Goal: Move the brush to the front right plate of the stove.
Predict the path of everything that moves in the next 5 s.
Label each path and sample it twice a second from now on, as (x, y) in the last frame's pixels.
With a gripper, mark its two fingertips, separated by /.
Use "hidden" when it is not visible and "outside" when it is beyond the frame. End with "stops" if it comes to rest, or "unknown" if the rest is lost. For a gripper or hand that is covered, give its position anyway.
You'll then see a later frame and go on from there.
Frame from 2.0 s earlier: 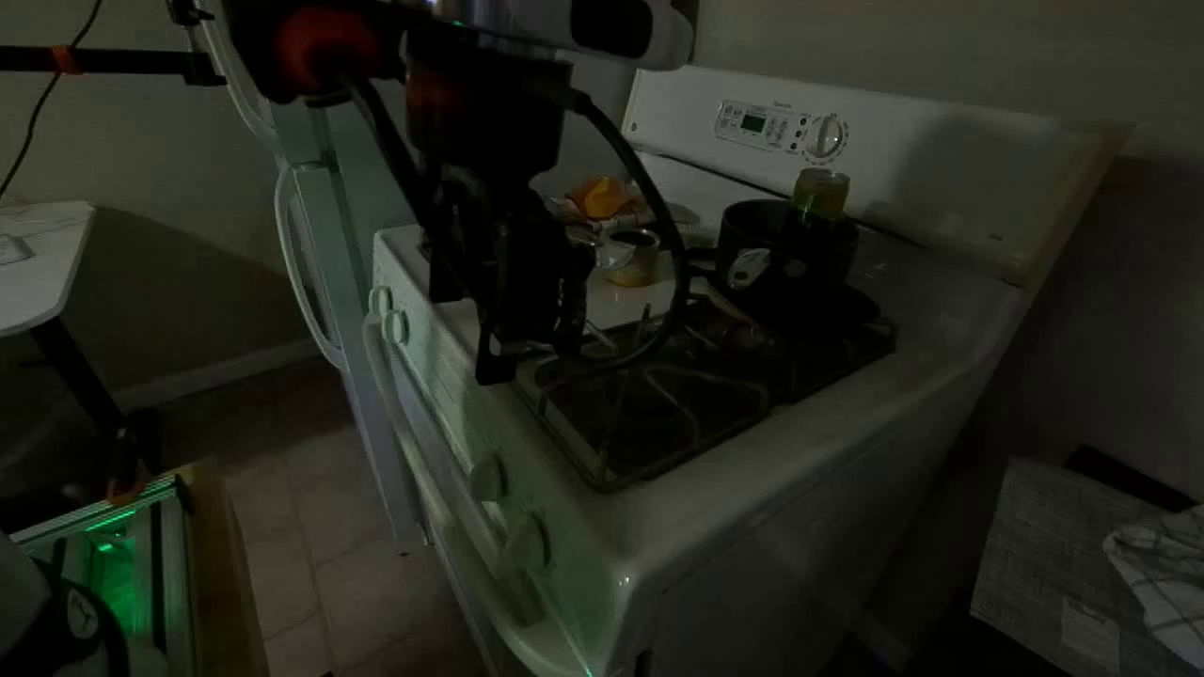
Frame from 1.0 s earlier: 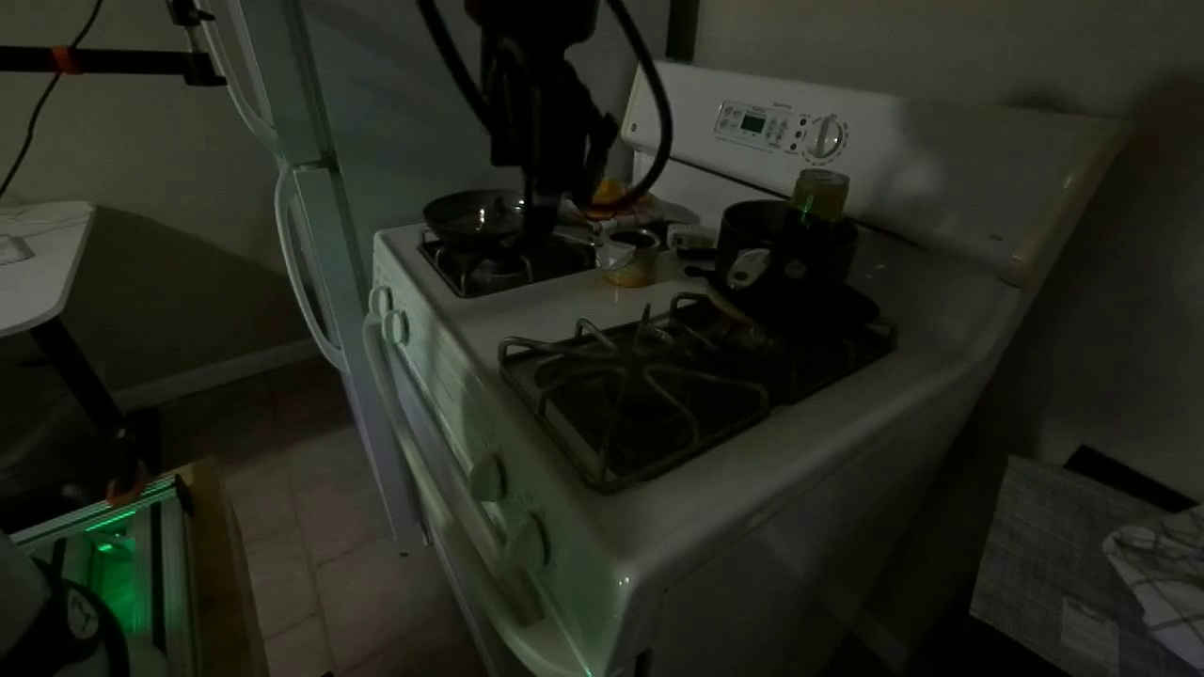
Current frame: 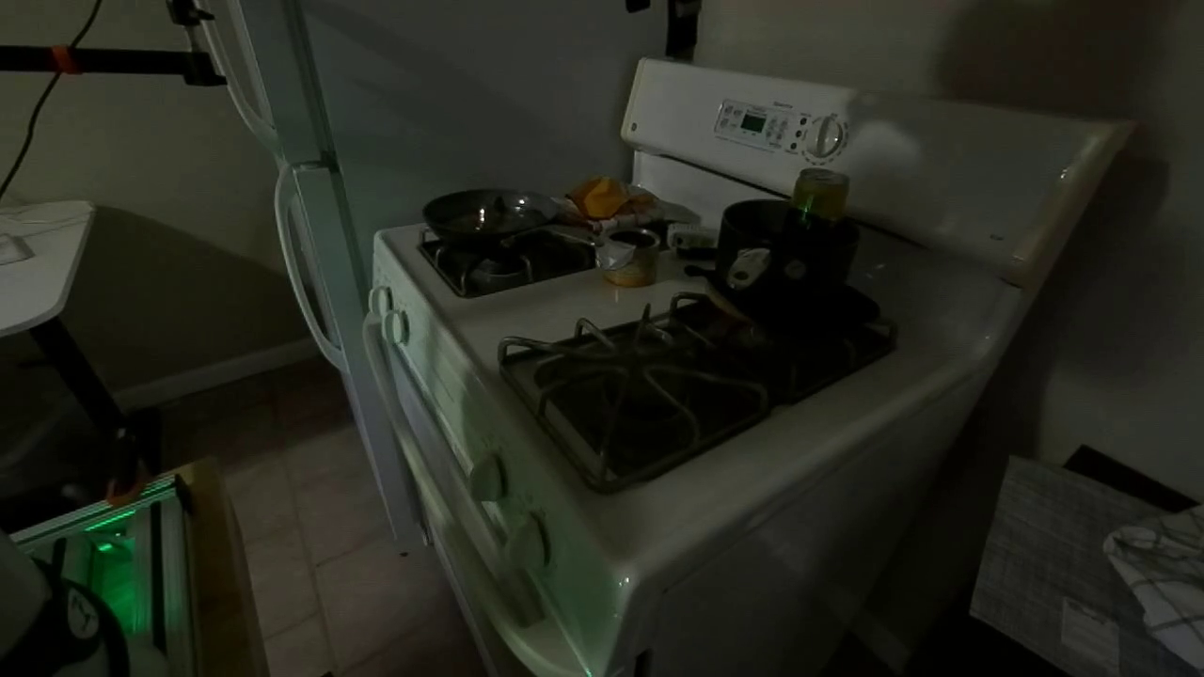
white scrub brush: (694, 241) (694, 241) (694, 241) (694, 241) (694, 241) (694, 241) (694, 241) (694, 241) (695, 240) (695, 229) (693, 180)
gripper: (684, 48)/(642, 14) (640, 85)/(629, 60) (605, 144)/(603, 119) (609, 144)/(608, 118) (663, 189)/(658, 153) (702, 207)/(694, 175) (703, 243)/(695, 222) (694, 257)/(689, 244) (693, 264)/(690, 257) (696, 256)/(694, 252) (686, 191)/(684, 188)

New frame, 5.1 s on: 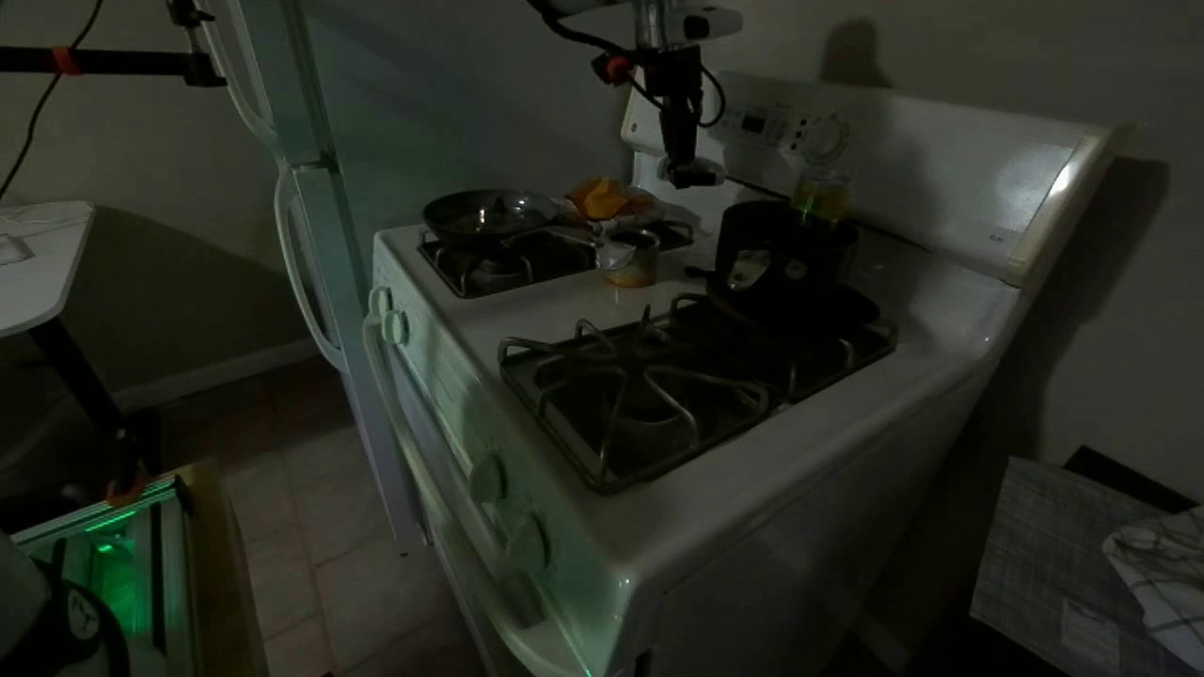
white scrub brush: (692, 173) (699, 180) (680, 223) (680, 232) (681, 250) (652, 253) (651, 243) (618, 250) (640, 307) (641, 321) (645, 334)
gripper: (686, 187)/(683, 184) (688, 190)/(686, 189) (655, 234)/(656, 232) (666, 237)/(665, 237) (672, 248)/(669, 255) (624, 262)/(623, 272) (638, 227)/(637, 241) (605, 221)/(605, 238) (642, 281)/(640, 295) (644, 297)/(641, 310) (647, 313)/(644, 326)

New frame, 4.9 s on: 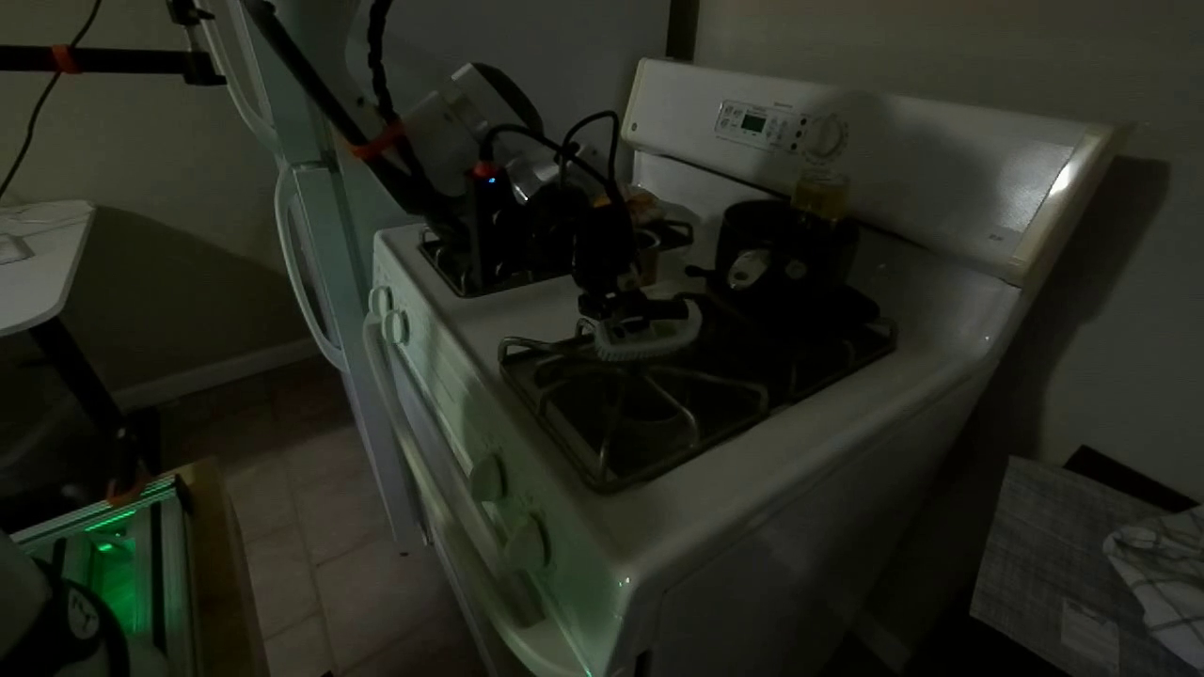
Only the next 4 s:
gripper: (646, 308)/(643, 322) (643, 314)/(640, 329) (631, 306)/(629, 321) (627, 311)/(625, 326) (633, 305)/(631, 320) (636, 273)/(631, 329) (632, 263)/(612, 322) (640, 217)/(602, 260) (652, 159)/(600, 194)

